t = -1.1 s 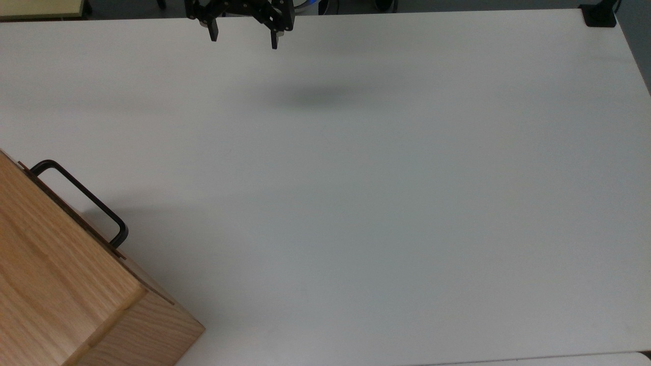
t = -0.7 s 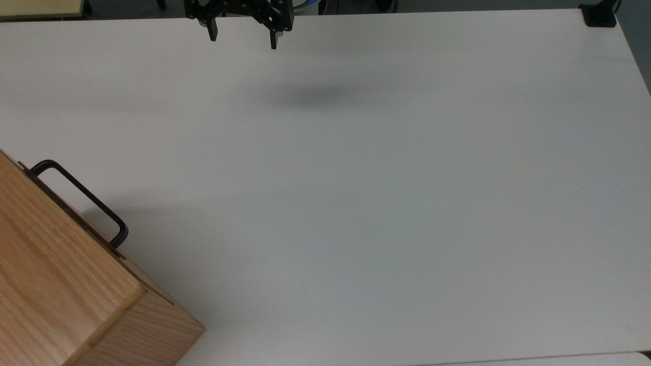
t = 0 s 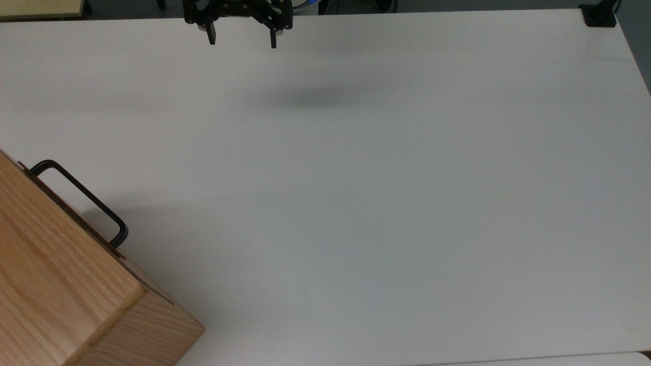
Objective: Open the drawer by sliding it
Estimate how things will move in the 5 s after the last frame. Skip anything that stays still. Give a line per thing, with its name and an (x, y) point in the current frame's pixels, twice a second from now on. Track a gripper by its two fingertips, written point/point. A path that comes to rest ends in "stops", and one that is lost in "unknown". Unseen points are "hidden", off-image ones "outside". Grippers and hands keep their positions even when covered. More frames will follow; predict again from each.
wooden drawer with black handle: (43, 254) (43, 254) (43, 254) (43, 254) (43, 254) (43, 254) (50, 248) (73, 227) (109, 203) (130, 193) (131, 191)
gripper: (217, 41)/(272, 45) (183, 89)/(241, 83) (116, 121)/(175, 111) (99, 180)/(150, 169) (76, 187)/(121, 178) (77, 201)/(93, 197) (80, 200)/(90, 198) (114, 174)/(123, 172) (155, 154)/(164, 151) (178, 146)/(186, 144) (191, 133)/(220, 124)

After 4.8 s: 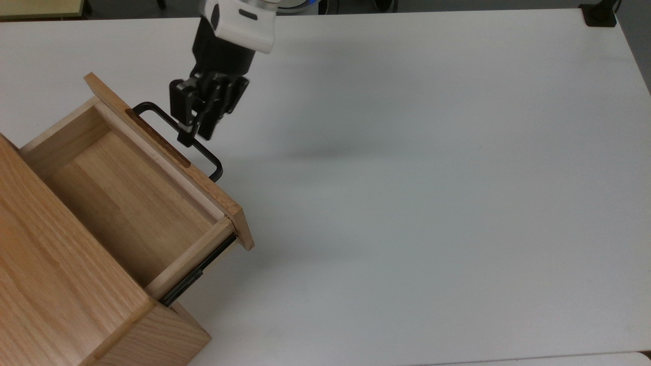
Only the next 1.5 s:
gripper: (185, 144)/(202, 139) (208, 95)/(255, 84) (256, 40)/(314, 36) (229, 0)/(288, 5)

